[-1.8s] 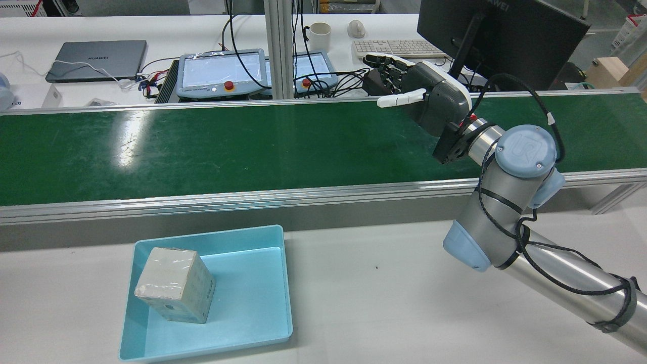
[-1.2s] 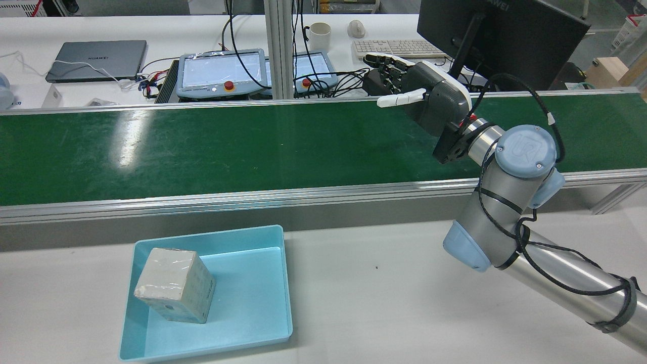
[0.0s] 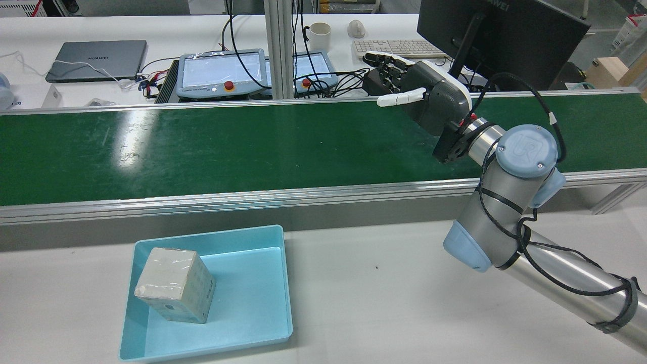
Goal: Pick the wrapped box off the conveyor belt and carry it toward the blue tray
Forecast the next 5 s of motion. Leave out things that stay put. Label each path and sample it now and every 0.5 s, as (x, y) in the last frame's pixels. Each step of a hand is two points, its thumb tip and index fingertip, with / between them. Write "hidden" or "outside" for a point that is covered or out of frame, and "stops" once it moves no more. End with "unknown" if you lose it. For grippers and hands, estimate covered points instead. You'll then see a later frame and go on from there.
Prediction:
plastic-wrapped white box: hidden hidden hidden hidden hidden hidden (1, 140) (2, 140) (4, 137) (8, 130) (19, 124)
plastic-wrapped white box: (176, 285) (176, 285) (177, 282) (177, 278) (178, 272) (185, 257) (190, 248) (191, 247) (190, 250) (186, 258) (184, 262)
light blue plastic tray: (208, 292) (208, 292) (209, 290) (209, 288) (209, 283) (214, 272) (222, 263) (223, 261) (222, 262) (220, 265) (218, 267)
light blue plastic tray: hidden hidden hidden hidden (149, 358) (166, 351) (204, 348) (214, 347) (216, 348) (220, 350) (221, 351)
metal claw grabber pole: hidden hidden hidden hidden (183, 359) (149, 356) (133, 344) (130, 321) (128, 315) (125, 344) hidden
five-fingered robot hand: (378, 101)/(364, 57) (376, 111)/(361, 64) (371, 115)/(354, 68) (366, 118)/(347, 71) (363, 120)/(343, 74) (363, 121)/(343, 75) (363, 119)/(344, 73) (364, 116)/(346, 71) (366, 115)/(349, 70) (369, 116)/(352, 71) (370, 117)/(354, 71)

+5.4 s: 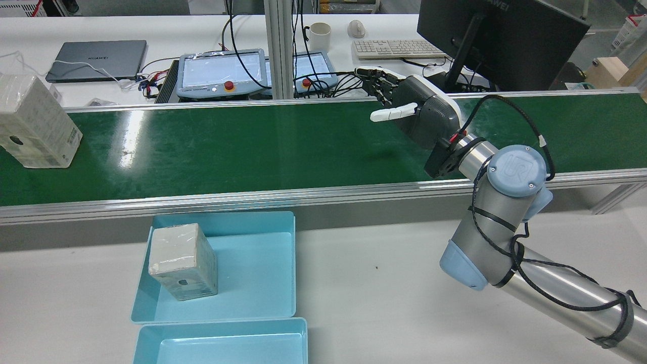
plastic-wrapped white box: (32, 121) (44, 120) (65, 120) (87, 118) (101, 118) (130, 116) (145, 116) (163, 115) (183, 114) (194, 114) (222, 113)

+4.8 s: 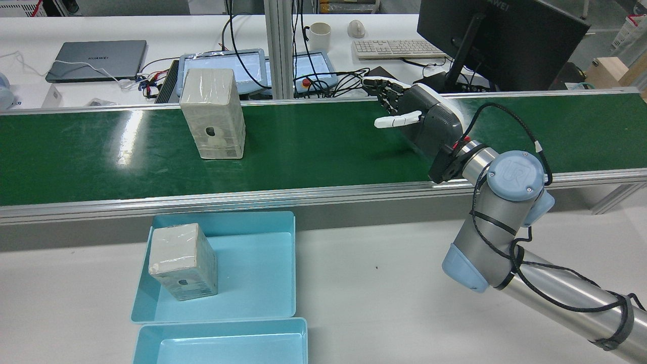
plastic-wrapped white box: (212, 113) (240, 112) (255, 111) (274, 111) (295, 110) (313, 110) (325, 109) (346, 108) (365, 107) (377, 106) (390, 107)
five-fingered robot hand: (375, 123)/(362, 80) (377, 123)/(363, 80) (378, 122)/(364, 78) (388, 121)/(379, 78) (397, 114)/(389, 70) (398, 114)/(389, 68) (396, 116)/(387, 70) (394, 120)/(384, 73) (392, 122)/(382, 76) stops

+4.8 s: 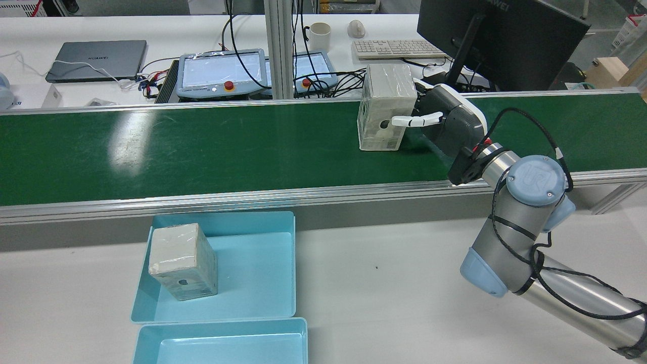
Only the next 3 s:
plastic-wrapped white box: (386, 106) (398, 108) (360, 99) (304, 121) (222, 185) (202, 185) (186, 185)
five-fingered robot hand: (392, 121)/(382, 76) (390, 128)/(375, 75) (363, 126)/(341, 78) (313, 150)/(284, 101) (237, 214)/(198, 162) (211, 209)/(179, 157) (191, 204)/(165, 153)

